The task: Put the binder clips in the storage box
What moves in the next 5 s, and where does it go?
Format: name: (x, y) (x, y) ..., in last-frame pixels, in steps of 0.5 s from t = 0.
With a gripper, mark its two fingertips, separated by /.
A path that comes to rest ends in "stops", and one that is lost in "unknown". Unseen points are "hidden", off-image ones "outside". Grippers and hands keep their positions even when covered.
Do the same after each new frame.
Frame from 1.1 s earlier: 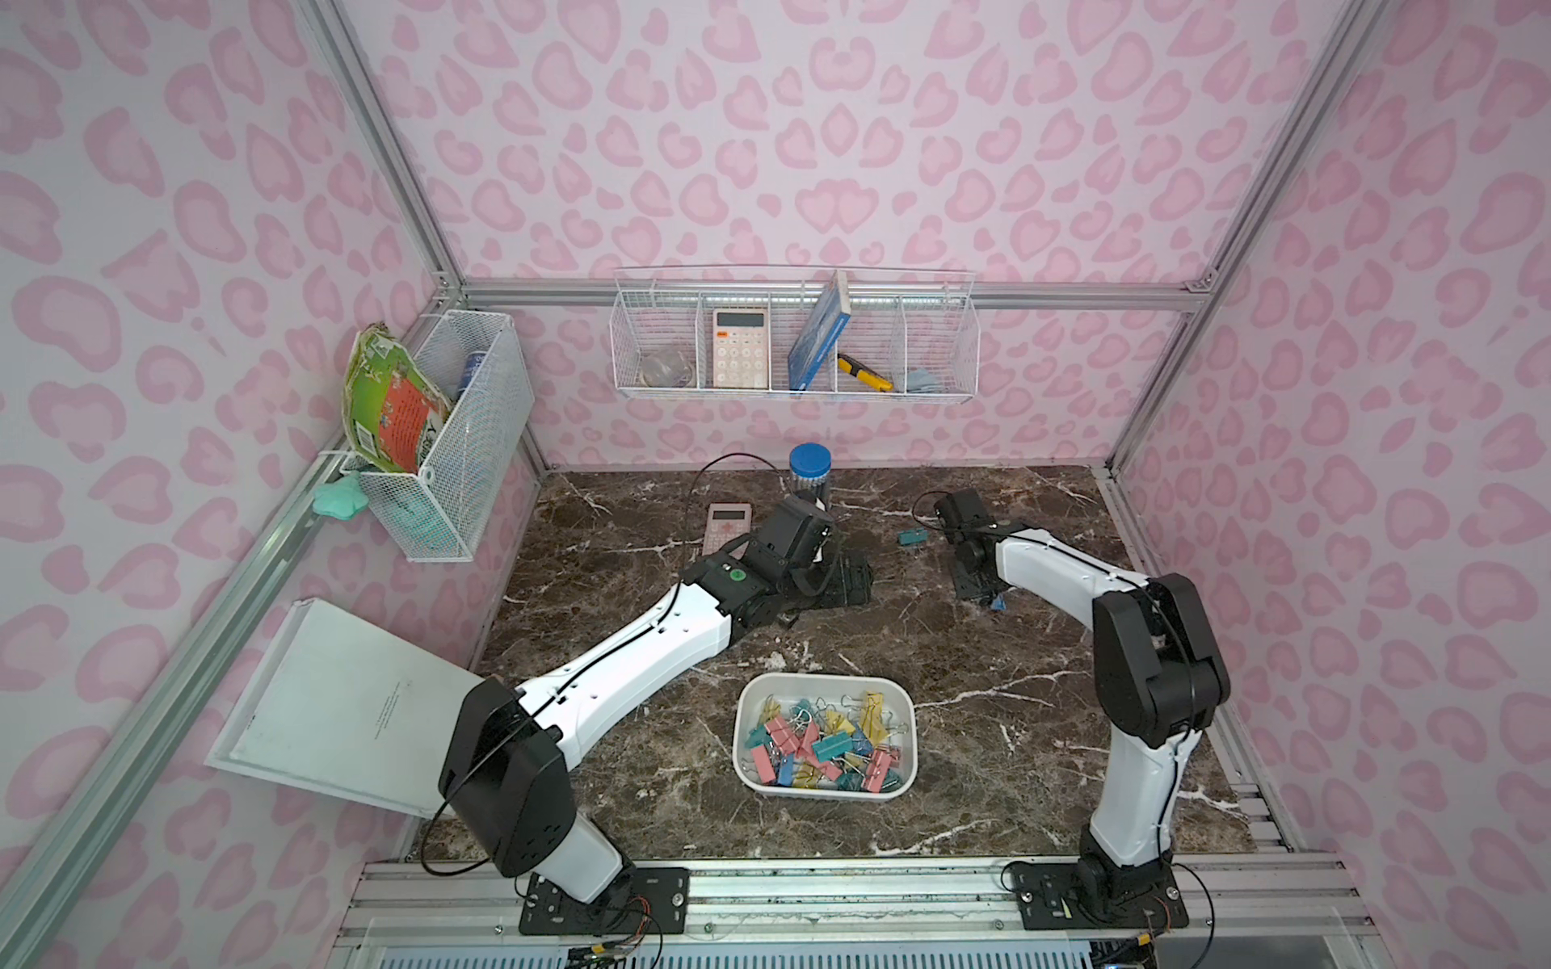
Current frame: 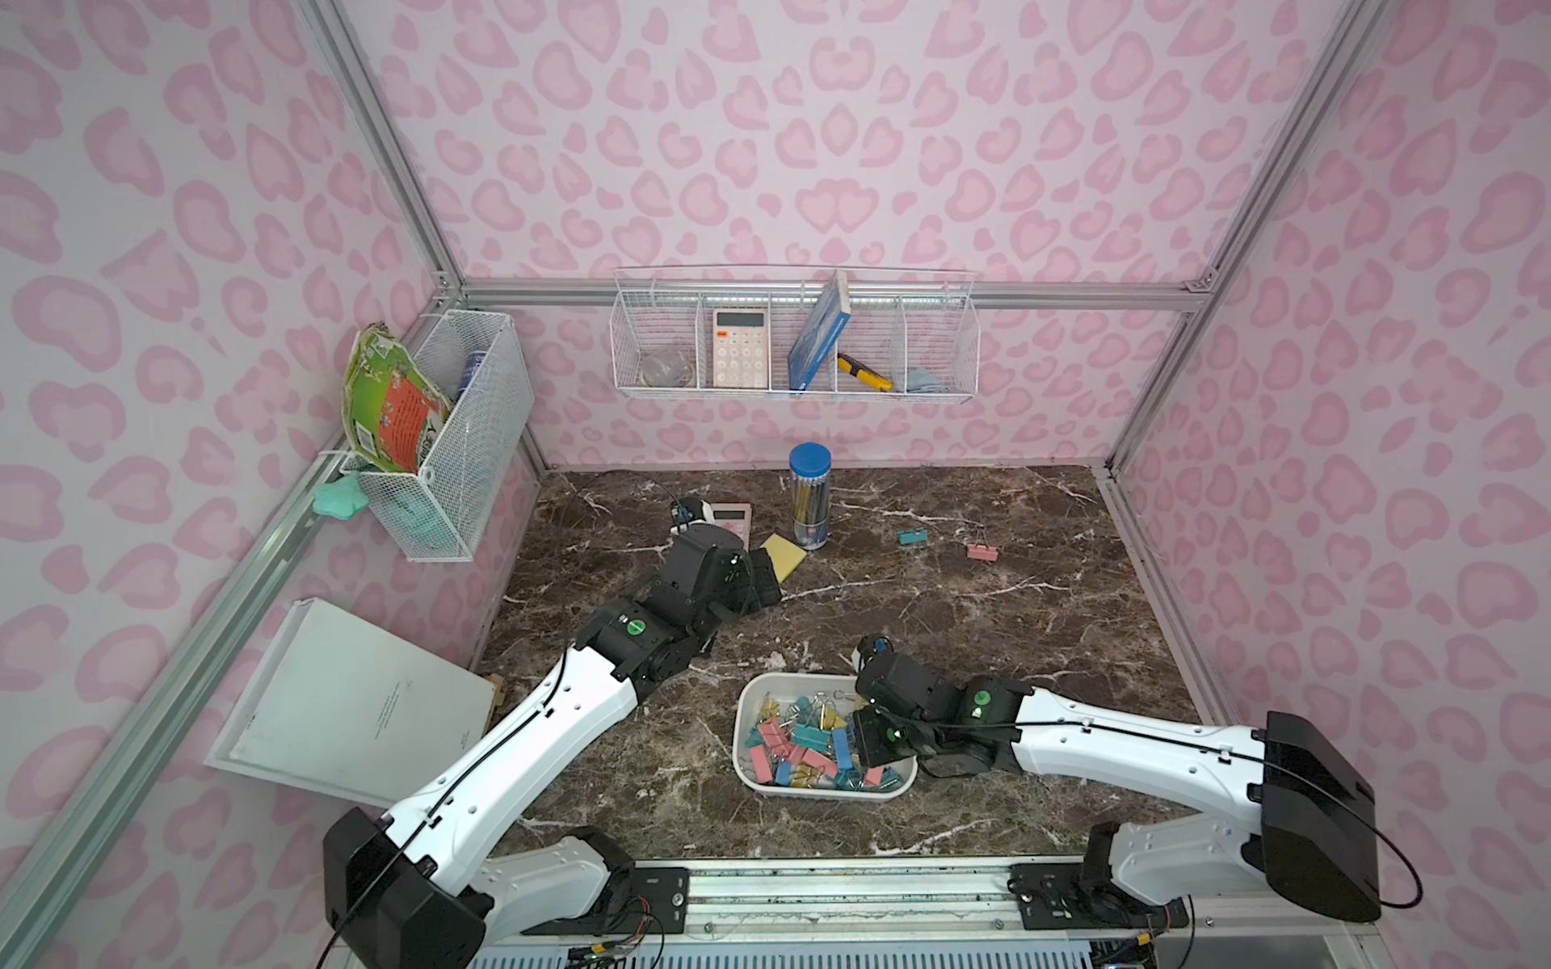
pink binder clip: (981, 552) hidden (981, 552) hidden hidden hidden hidden (875, 766) (894, 749) stops
robot's left gripper: (712, 578)/(772, 561) (770, 565)/(828, 556) (790, 573)/(847, 567) (794, 570)/(851, 566) (795, 572)/(851, 567) (781, 572)/(838, 567) (737, 565)/(797, 554) (774, 551)/(833, 550) (863, 508)/(913, 521) (813, 553)/(867, 565) (804, 564)/(859, 575)
robot's right gripper: (856, 733)/(859, 733) (928, 585)/(953, 590) (982, 510)/(1010, 512) (950, 546)/(1001, 547) (965, 556)/(993, 557) (969, 538)/(997, 540) (858, 709)/(884, 698) (864, 742)/(904, 729) (966, 560)/(1001, 572) (914, 511)/(938, 534) (912, 522)/(919, 530)

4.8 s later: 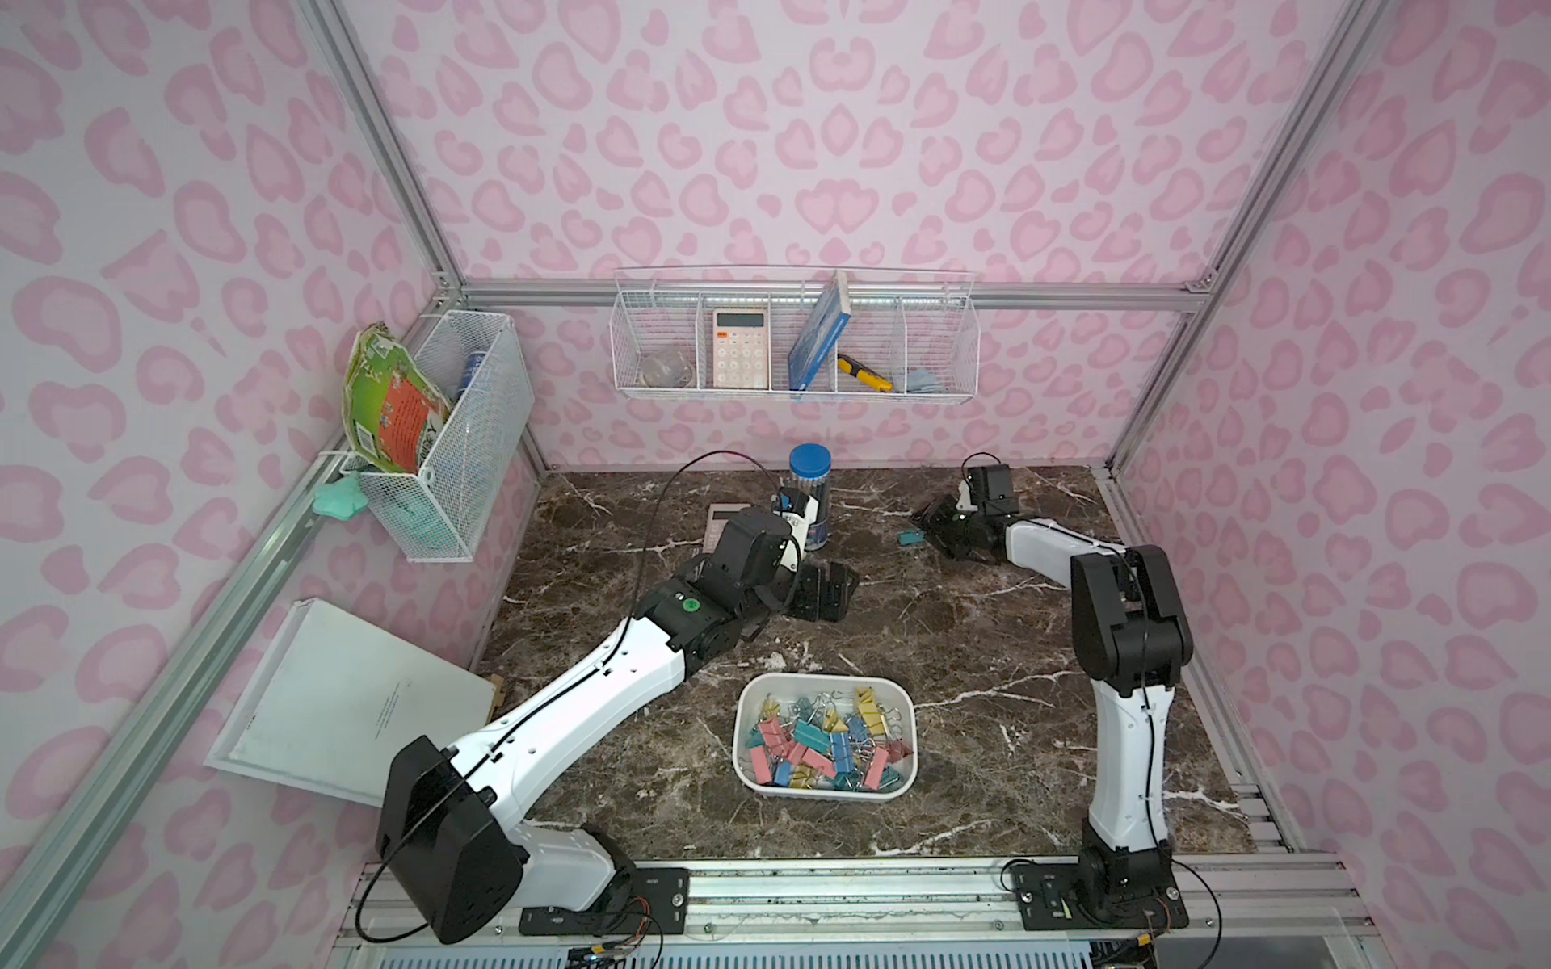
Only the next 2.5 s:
teal binder clip: (914, 538) (909, 528) (831, 644) (817, 713) stops
robot's left gripper: (804, 566)/(858, 577) (785, 561)/(842, 571) (666, 604)/(730, 587) (685, 607)/(749, 599) (777, 597)/(829, 625) (595, 617)/(659, 607)
robot's right gripper: (910, 517)/(923, 533) (920, 521)/(921, 522) (845, 637)/(846, 637) (814, 687)/(843, 675) (1013, 582)/(1072, 599) (1068, 606)/(1131, 628)

